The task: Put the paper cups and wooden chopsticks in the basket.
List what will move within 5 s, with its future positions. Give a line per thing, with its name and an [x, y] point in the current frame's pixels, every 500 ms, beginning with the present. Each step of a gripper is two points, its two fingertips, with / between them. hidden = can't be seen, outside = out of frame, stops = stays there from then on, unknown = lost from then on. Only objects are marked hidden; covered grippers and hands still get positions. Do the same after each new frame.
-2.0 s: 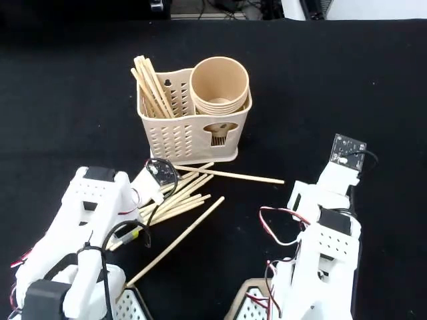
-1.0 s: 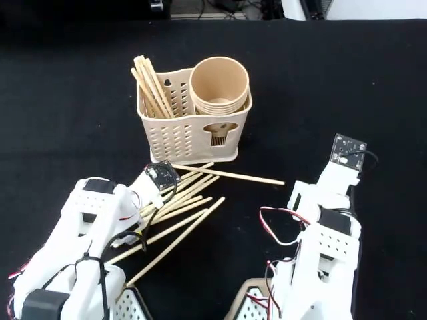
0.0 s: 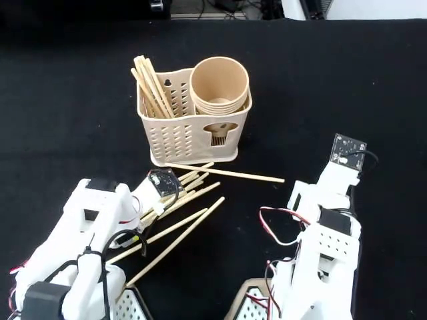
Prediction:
wooden chopstick: [157, 209] [156, 211] [162, 203] [167, 194] [173, 183] [177, 167] [184, 152] [183, 118] [177, 71] [167, 67] [157, 63]
wooden chopstick: [147, 210] [147, 213] [150, 205] [153, 198] [155, 188] [156, 173] [163, 161] [167, 128] [167, 81] [161, 77] [154, 73]
wooden chopstick: [146, 211] [145, 210] [147, 204] [149, 198] [147, 194] [140, 191] [137, 196] [147, 211] [164, 230] stops
wooden chopstick: [143, 217] [144, 215] [145, 210] [146, 205] [146, 200] [144, 195] [149, 196] [175, 215] [211, 243] stops
wooden chopstick: [165, 213] [163, 217] [153, 222] [143, 227] [137, 229] stops
left gripper: [128, 218]/[136, 233] [127, 222]/[135, 235] [129, 217]/[136, 227] [130, 211]/[136, 219] [133, 202]/[138, 208] [137, 187]/[142, 193] [143, 174]/[150, 179] [146, 150]/[153, 153] [145, 118]/[153, 120] [146, 106]/[155, 108] [148, 95]/[157, 95]

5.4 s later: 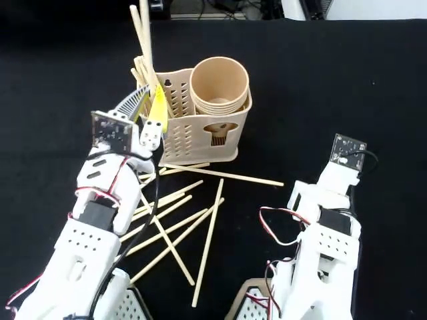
wooden chopstick: [149, 60] [162, 68] [156, 95] [154, 102] stops
wooden chopstick: [149, 69] [161, 77] [157, 95] [156, 99] stops
left gripper: [149, 85]/[159, 85] [157, 89]/[169, 90] [151, 84]/[164, 83] [93, 113]/[108, 110] [58, 155]/[74, 152] [76, 202]/[90, 205] [80, 212]/[93, 216] stops
right gripper: [315, 208]/[328, 211] [315, 208]/[328, 211] [315, 208]/[328, 211] [303, 205]/[317, 206] [281, 205]/[295, 203] [245, 211]/[259, 203] [221, 223]/[235, 208] [206, 232]/[220, 211] [195, 238]/[208, 215] [191, 243]/[201, 218] [191, 241]/[199, 218]

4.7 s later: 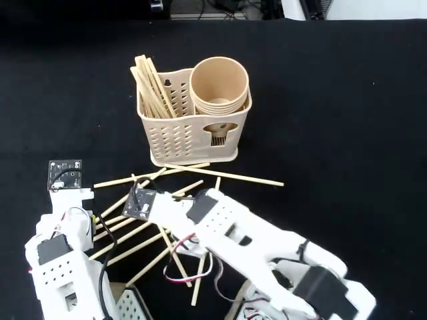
wooden chopstick: [152, 239] [153, 240] [155, 234] [159, 223] [161, 227] [165, 215] [157, 189] [140, 161] [122, 107] [114, 69] [150, 120]
wooden chopstick: [175, 241] [174, 241] [173, 231] [179, 221] [184, 225] [188, 215] [183, 192] [172, 170] [146, 121] [131, 86] [172, 134]
wooden chopstick: [161, 230] [159, 228] [159, 227] [174, 211] [183, 209] [186, 211] stops
wooden chopstick: [206, 241] [208, 242] [230, 263] [231, 267] stops
right gripper: [191, 243]/[201, 218] [191, 240]/[197, 219] [193, 235]/[195, 228] [196, 226]/[198, 219] [200, 229]/[202, 223] [199, 218]/[201, 211] [192, 198]/[195, 191] [184, 179]/[188, 172] [163, 140]/[168, 134] [151, 113]/[158, 107] [186, 155]/[192, 148]

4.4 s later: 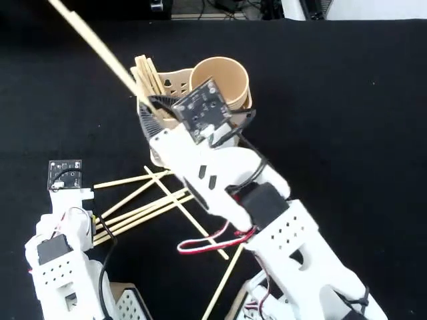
wooden chopstick: [107, 59] [143, 110] [179, 160] [215, 211] [205, 235] [195, 259] [193, 263] stops
wooden chopstick: [123, 76] [164, 125] [205, 173] [246, 222] [251, 214] [256, 205] stops
right gripper: [144, 105]/[151, 99] [179, 147]/[185, 140] [214, 189]/[220, 180] [250, 231]/[255, 221] [245, 237]/[252, 221] [240, 244]/[249, 220] [242, 247]/[250, 222] [247, 250]/[254, 225] [250, 252]/[255, 226] [248, 249]/[254, 224] [246, 245]/[252, 221]

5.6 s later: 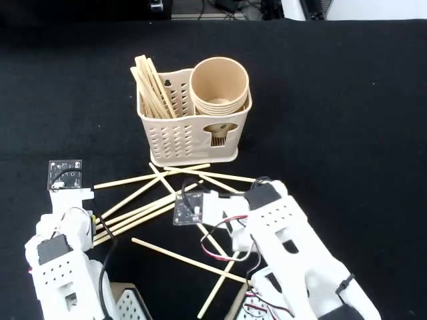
wooden chopstick: [256, 202] [256, 202] [256, 202] [256, 202] [256, 202] [256, 202] [256, 202] [254, 201] [252, 200] [248, 199] [247, 199]
wooden chopstick: [189, 211] [189, 211] [189, 211] [189, 211] [189, 211] [189, 211] [189, 211] [189, 211] [187, 211] [176, 203] [174, 203]
wooden chopstick: [233, 261] [232, 260] [232, 259] [232, 259] [232, 259] [232, 260] [233, 261] [234, 261] [228, 260] [214, 252] [212, 252]
right gripper: [244, 241]/[251, 217] [239, 238]/[247, 214] [234, 235]/[244, 211] [242, 241]/[251, 217] [242, 238]/[255, 215] [238, 238]/[253, 214] [237, 236]/[255, 211] [250, 237]/[269, 210] [242, 235]/[262, 206] [223, 228]/[247, 199] [220, 226]/[244, 199]

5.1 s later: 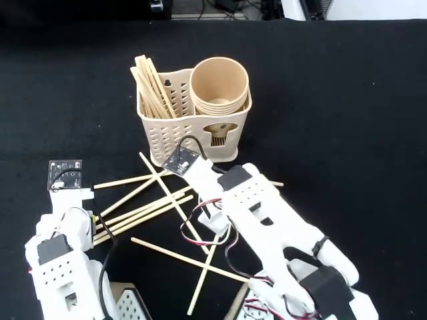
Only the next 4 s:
wooden chopstick: [193, 262] [192, 261] [192, 258] [192, 255] [191, 257] [187, 265] [176, 282] stops
wooden chopstick: [247, 199] [246, 199] [242, 201] [239, 203] [238, 205] [234, 207] [222, 210] [210, 208] [187, 163]
wooden chopstick: [211, 252] [210, 251] [216, 250] [222, 249] [222, 249] [219, 252] [206, 246] [192, 216] [180, 170]
right gripper: [219, 225]/[244, 199] [218, 225]/[242, 199] [219, 216]/[237, 199] [221, 208]/[232, 199] [218, 207]/[227, 199] [212, 206]/[220, 199] [191, 200]/[198, 195] [169, 175]/[176, 170] [141, 119]/[151, 113]

